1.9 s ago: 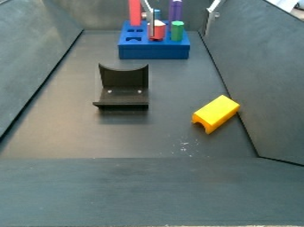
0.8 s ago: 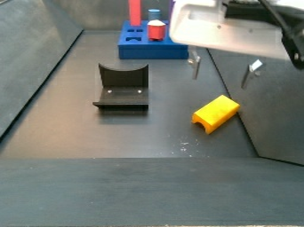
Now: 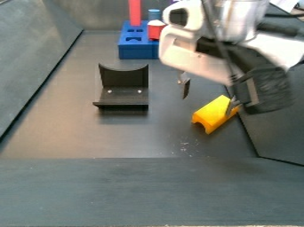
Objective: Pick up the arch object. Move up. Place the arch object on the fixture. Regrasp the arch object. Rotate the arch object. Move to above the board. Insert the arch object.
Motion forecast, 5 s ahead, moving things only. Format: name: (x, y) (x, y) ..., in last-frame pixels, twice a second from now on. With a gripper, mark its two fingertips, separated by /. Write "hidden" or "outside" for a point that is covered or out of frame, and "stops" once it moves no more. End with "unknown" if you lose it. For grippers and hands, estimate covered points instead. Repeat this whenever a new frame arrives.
yellow arch block: (216, 114) (216, 114) (216, 114) (216, 114) (216, 115) (216, 115) (217, 111) (219, 103) (220, 95) (222, 87) (224, 79)
gripper: (187, 97)/(225, 112) (178, 106)/(212, 123) (190, 108)/(221, 126) (192, 111)/(222, 129) (201, 115)/(215, 123) (203, 116)/(217, 124) (204, 115)/(218, 124) (207, 104)/(221, 113) (207, 97)/(222, 107) (209, 89)/(225, 99) (211, 82)/(227, 92)

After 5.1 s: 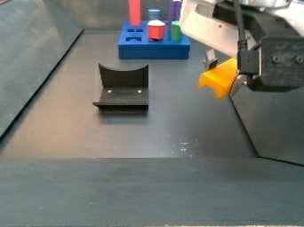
yellow arch block: (225, 77) (228, 67) (235, 50) (211, 23) (188, 7) (170, 4) (155, 10) (144, 19) (131, 21) (123, 27) (123, 52)
gripper: (211, 81)/(228, 90) (215, 70)/(233, 79) (220, 54)/(239, 63) (201, 28)/(220, 35) (175, 12)/(195, 15) (158, 5)/(177, 6) (144, 19)/(163, 20) (134, 29)/(153, 29) (122, 29)/(141, 29) (113, 29)/(133, 29) (115, 57)/(133, 57)

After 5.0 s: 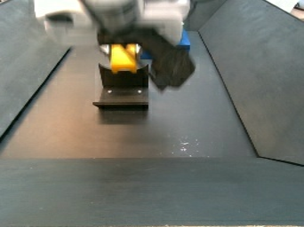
yellow arch block: (123, 52) (123, 72) (123, 82) stops
gripper: (115, 57)/(133, 57) (116, 82)/(132, 81) (104, 87)/(138, 86) (100, 68)/(137, 66) (97, 47)/(137, 45) (98, 11)/(138, 7) (100, 9)/(139, 4) (99, 11)/(139, 5) (99, 10)/(140, 6) (99, 7)/(141, 5) (98, 5)/(141, 3)

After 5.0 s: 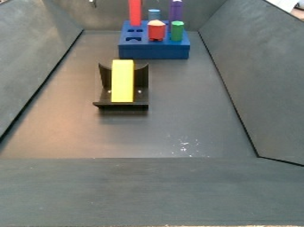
yellow arch block: (123, 82) (123, 82) (123, 82) (124, 81) (132, 74) (156, 48) (186, 22) (226, 3) (213, 8) (211, 10) (209, 11)
gripper: (98, 5)/(141, 3) (104, 33)/(144, 29) (108, 61)/(144, 57) (108, 77)/(142, 74) (125, 68)/(141, 66) (146, 43)/(163, 42) (175, 13)/(194, 13) outside outside outside outside

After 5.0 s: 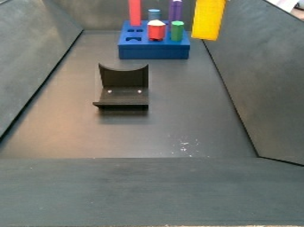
yellow arch block: (209, 11) (211, 12) (213, 12) (214, 13) (215, 13) (215, 20) (209, 45) (205, 63) (202, 74) (201, 77) (201, 77)
gripper: outside outside/(222, 1) outside/(222, 2) outside/(221, 2) outside/(218, 3) (211, 8)/(216, 13) (206, 35)/(210, 42) (201, 55)/(205, 62) (198, 68)/(201, 76) (196, 64)/(204, 80) (196, 64)/(204, 80)

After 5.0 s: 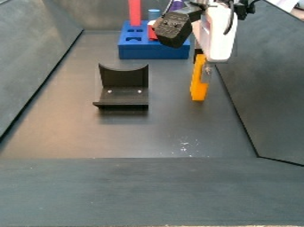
gripper: (196, 64)/(204, 80) (196, 64)/(204, 80) (197, 58)/(204, 74) (201, 37)/(211, 52) (196, 38)/(218, 52) (192, 39)/(222, 51) (188, 41)/(225, 49) (187, 43)/(225, 46) (188, 47)/(225, 48) (186, 64)/(220, 64) (193, 74)/(208, 74)

